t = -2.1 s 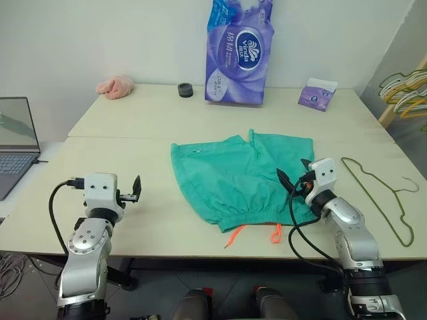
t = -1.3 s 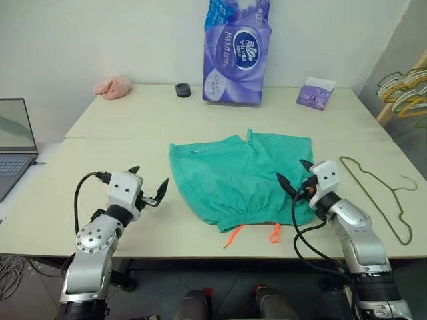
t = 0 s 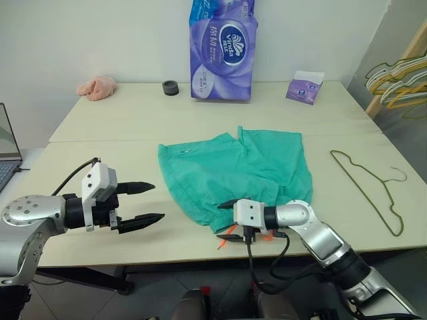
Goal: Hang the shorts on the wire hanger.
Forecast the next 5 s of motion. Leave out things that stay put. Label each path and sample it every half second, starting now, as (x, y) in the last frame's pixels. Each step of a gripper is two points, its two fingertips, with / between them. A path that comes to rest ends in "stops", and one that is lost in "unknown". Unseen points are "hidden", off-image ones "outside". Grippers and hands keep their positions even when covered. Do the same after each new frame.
green shorts with orange drawstring: (238, 177) (238, 177) (245, 184) (255, 182) (256, 181) (255, 179) (254, 176) (254, 174) (252, 174) (254, 172) (244, 143)
olive green wire hanger: (372, 189) (372, 189) (374, 189) (372, 187) (368, 185) (365, 184) (364, 183) (363, 183) (361, 181) (358, 179) (353, 176)
left gripper: (155, 187)/(165, 215) (155, 187)/(165, 215) (162, 192)/(171, 221) (182, 190)/(190, 219) (191, 188)/(197, 217) (190, 186)/(194, 215) (186, 181)/(191, 209) (182, 176)/(187, 203) (176, 185)/(177, 198) (189, 187)/(190, 192) (191, 142)/(191, 148)
right gripper: (216, 235)/(217, 207) (215, 224)/(215, 219) (252, 244)/(252, 240) (282, 241)/(276, 230) (275, 249)/(266, 221) (269, 243)/(261, 214) (270, 229)/(265, 209) (271, 215)/(269, 205) (273, 216)/(273, 209) (291, 188)/(291, 182) (289, 137)/(289, 132)

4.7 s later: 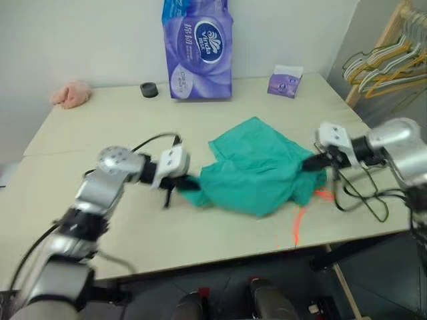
green shorts with orange drawstring: (255, 171) (237, 125) (221, 133) (213, 192) (213, 204) (216, 205) (215, 206) (209, 208) stops
olive green wire hanger: (357, 178) (351, 175) (350, 174) (355, 177) (357, 178) (359, 180) (358, 179) (350, 175) (347, 174) (332, 150) (285, 141)
left gripper: (199, 183)/(200, 188) (185, 116)/(186, 121) (171, 144)/(171, 149) (163, 262)/(165, 265) (171, 275)/(169, 288) (198, 233)/(195, 265) (234, 181)/(237, 216) (250, 169)/(252, 202) (249, 168)/(250, 201) (218, 140)/(227, 166) (195, 133)/(206, 155)
right gripper: (302, 168)/(302, 163) (281, 116)/(281, 111) (266, 133)/(265, 128) (268, 214)/(265, 210) (276, 233)/(271, 220) (280, 216)/(280, 187) (321, 181)/(341, 166) (350, 177)/(374, 172) (356, 180)/(368, 175) (345, 152)/(349, 149) (300, 135)/(303, 131)

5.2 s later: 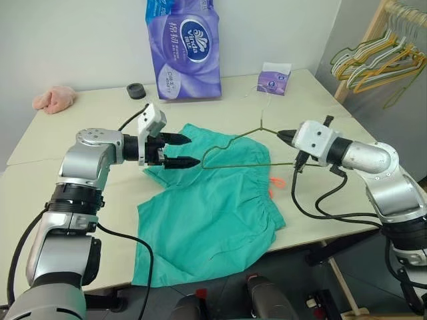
olive green wire hanger: (261, 146) (245, 148) (238, 152) (236, 159) (239, 165) (240, 168) (255, 168) (314, 197) (328, 210) (316, 213) (304, 205)
left gripper: (192, 141)/(201, 161) (198, 162)/(203, 182) (201, 173)/(203, 185) (199, 181)/(200, 187) (201, 185)/(201, 188) (201, 181)/(202, 186) (204, 162)/(208, 176) (192, 170)/(195, 183) (196, 179)/(199, 193) stops
right gripper: (276, 135)/(278, 131) (262, 134)/(263, 130) (263, 147)/(265, 135) (272, 168)/(278, 143) (273, 194)/(277, 170) (269, 192)/(270, 189) (277, 203)/(279, 200) (313, 244)/(314, 241) (332, 260)/(333, 257) (323, 261)/(325, 258) (311, 249)/(312, 247)

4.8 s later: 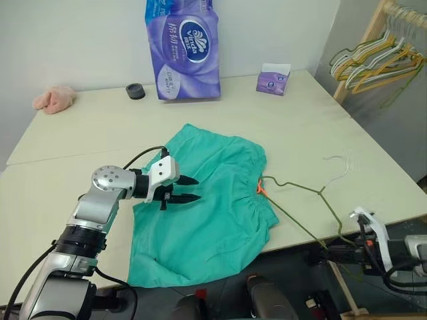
green shorts with orange drawstring: (202, 208) (198, 203) (199, 193) (197, 191) (195, 192) stops
olive green wire hanger: (312, 209) (292, 198) (284, 181) (280, 185) (277, 187) (274, 189) (283, 194) (300, 185) (310, 174) (312, 174) (310, 183)
left gripper: (199, 183)/(202, 197) (198, 179)/(202, 193) (189, 158)/(195, 171) (183, 144)/(190, 157) (184, 147)/(191, 159) (185, 149)/(192, 161) stops
right gripper: (320, 254)/(322, 251) (296, 242)/(298, 239) (284, 219)/(285, 217) (284, 223)/(285, 220) (287, 227)/(289, 224) (291, 231)/(292, 228) (307, 234)/(307, 231) (315, 227)/(316, 224) (319, 212)/(320, 209) (321, 211)/(322, 208) (323, 222)/(324, 219)

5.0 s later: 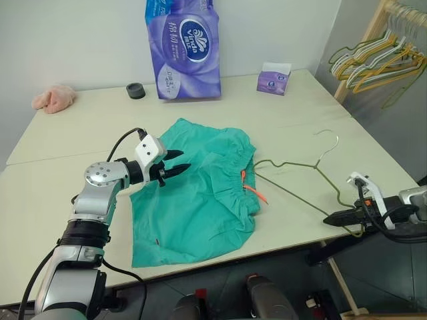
green shorts with orange drawstring: (193, 194) (194, 194) (194, 194) (194, 193) (194, 188) (193, 183) (191, 186) (190, 187) stops
olive green wire hanger: (310, 183) (297, 177) (283, 171) (269, 163) (253, 152) (237, 141) (228, 148) (220, 151) (219, 153) (219, 151) (217, 147)
left gripper: (184, 153)/(191, 164) (184, 153)/(191, 165) (184, 154)/(191, 166) (183, 155)/(191, 166) (172, 120)/(184, 140) (161, 86)/(178, 114) (172, 115)/(182, 145) (179, 134)/(185, 164) (183, 155)/(187, 166) (186, 165)/(188, 168) (185, 165)/(187, 168)
right gripper: (323, 222)/(324, 219) (306, 215)/(307, 213) (289, 209)/(290, 206) (272, 199)/(273, 197) (265, 187)/(266, 184) (258, 174)/(259, 171) (254, 174)/(255, 170) (250, 173)/(251, 169) (251, 172)/(252, 168) (269, 184)/(274, 166) (252, 183)/(269, 167)

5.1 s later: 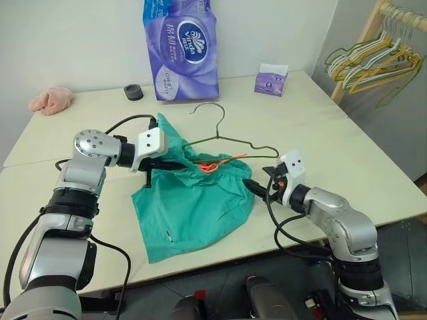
green shorts with orange drawstring: (189, 189) (188, 189) (191, 189) (210, 197) (211, 197) (212, 198) (213, 198) (214, 197) (212, 200) stops
olive green wire hanger: (217, 147) (217, 145) (216, 143) (209, 145) (206, 144) (205, 147) (203, 147) (205, 158) (206, 163) (212, 167) (217, 172)
left gripper: (185, 165)/(187, 167) (185, 164)/(187, 167) (184, 163)/(186, 165) (175, 169)/(177, 171) (173, 166)/(174, 169) (173, 170)/(175, 172) (171, 169)/(173, 171) (166, 175)/(167, 178) (169, 182)/(171, 184) (175, 184)/(177, 187) (181, 186)/(183, 189)
right gripper: (242, 180)/(262, 168) (234, 189)/(254, 177) (249, 179)/(252, 177) (268, 165)/(271, 161) (268, 164)/(271, 160) (269, 164)/(272, 161) (272, 163)/(275, 159) (271, 159)/(274, 154) (256, 166)/(260, 158) (252, 174)/(256, 167) (248, 182)/(251, 177)

